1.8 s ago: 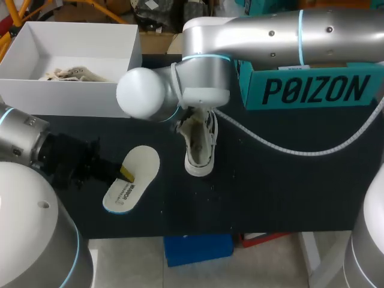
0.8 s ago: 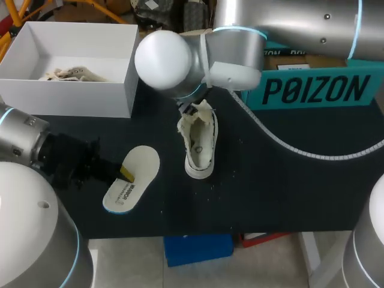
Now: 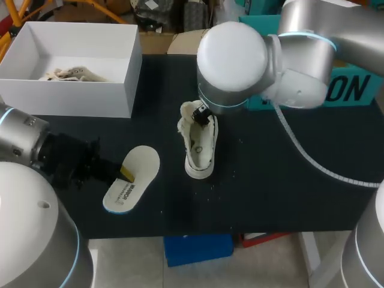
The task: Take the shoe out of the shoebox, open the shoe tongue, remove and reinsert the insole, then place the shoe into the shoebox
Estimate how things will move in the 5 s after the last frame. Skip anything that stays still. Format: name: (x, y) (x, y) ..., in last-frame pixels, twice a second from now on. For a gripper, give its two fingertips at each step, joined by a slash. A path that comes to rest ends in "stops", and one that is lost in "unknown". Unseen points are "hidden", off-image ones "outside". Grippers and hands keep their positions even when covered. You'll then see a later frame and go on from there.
white insole with blue edge: (132, 179) (132, 179) (134, 180) (136, 181) (146, 177) (166, 167) (184, 158) (194, 152) (198, 145) (199, 141) (200, 140)
robot's left gripper: (133, 180)/(132, 181) (133, 180)/(132, 181) (133, 180)/(132, 181) (133, 180)/(132, 181) (145, 179)/(144, 180) (168, 168)/(167, 169) (184, 159)/(183, 160) (195, 153)/(194, 154) (197, 146)/(197, 147) (202, 139)/(201, 140) (203, 135)/(195, 142)
robot's right gripper: (204, 120)/(230, 100) (218, 137)/(246, 118) (229, 140)/(257, 123) (232, 140)/(259, 123) stops

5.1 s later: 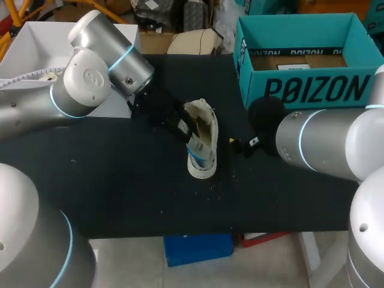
robot's left gripper: (201, 136)/(193, 142) (194, 149)/(191, 151) (195, 149)/(195, 149) (196, 144)/(195, 145) (199, 145)/(198, 145) (201, 154)/(200, 155) (208, 147)/(194, 154) (197, 141)/(183, 147) (198, 150)/(198, 150) (200, 158)/(200, 158) (199, 164)/(199, 164)

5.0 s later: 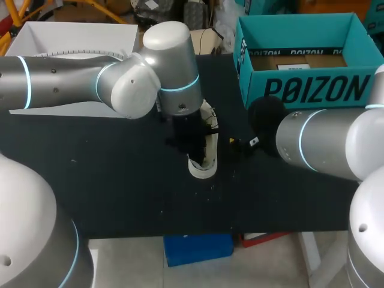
robot's left gripper: (199, 164)/(199, 164) (203, 158)/(203, 158) (180, 111)/(180, 111) (168, 90)/(168, 90) (187, 100)/(187, 100) (189, 122)/(189, 122) (180, 101)/(180, 101) (188, 109)/(188, 109) (190, 123)/(190, 123) (192, 119)/(192, 119) (189, 103)/(189, 103)

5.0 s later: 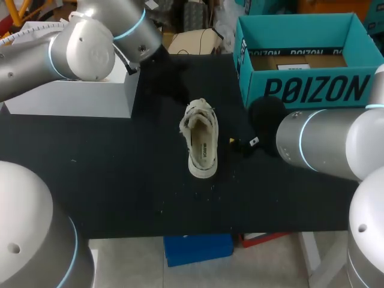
robot's left gripper: (189, 103)/(189, 103) (197, 121)/(197, 121) (194, 129)/(194, 129) (192, 117)/(192, 117) (198, 133)/(198, 133) (194, 125)/(194, 125) (177, 118)/(177, 118) (184, 117)/(163, 125) (188, 116)/(159, 127) (188, 116)/(159, 127) (185, 122)/(169, 126)

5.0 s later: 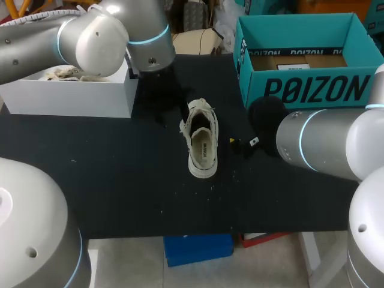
white canvas shoe: (200, 139) (200, 139) (200, 139) (201, 137) (201, 125) (193, 92) (155, 58) (93, 45) (73, 43) (67, 40) (56, 34)
white insole with blue edge: (202, 138) (202, 138) (202, 138) (202, 137) (202, 126) (194, 94) (170, 63) hidden hidden hidden hidden
robot's left gripper: (185, 122)/(169, 126) (192, 130)/(178, 132) (192, 139)/(179, 141) (190, 140)/(185, 141) (191, 127)/(190, 128) (187, 95)/(186, 95) (149, 61)/(148, 61) (88, 52)/(88, 53) (69, 52)/(69, 53) (70, 52)/(69, 53) (48, 41)/(48, 43)

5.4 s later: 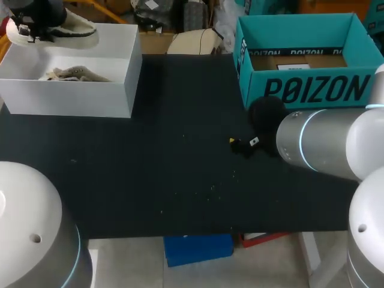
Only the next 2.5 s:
white canvas shoe: (53, 30) (62, 38) (70, 47) (77, 55) (82, 65) (82, 65)
robot's left gripper: (52, 39)/(52, 40) (62, 46)/(62, 47) (71, 52)/(71, 53) (78, 60)/(78, 61) (80, 56)/(78, 64) (73, 39)/(72, 45)

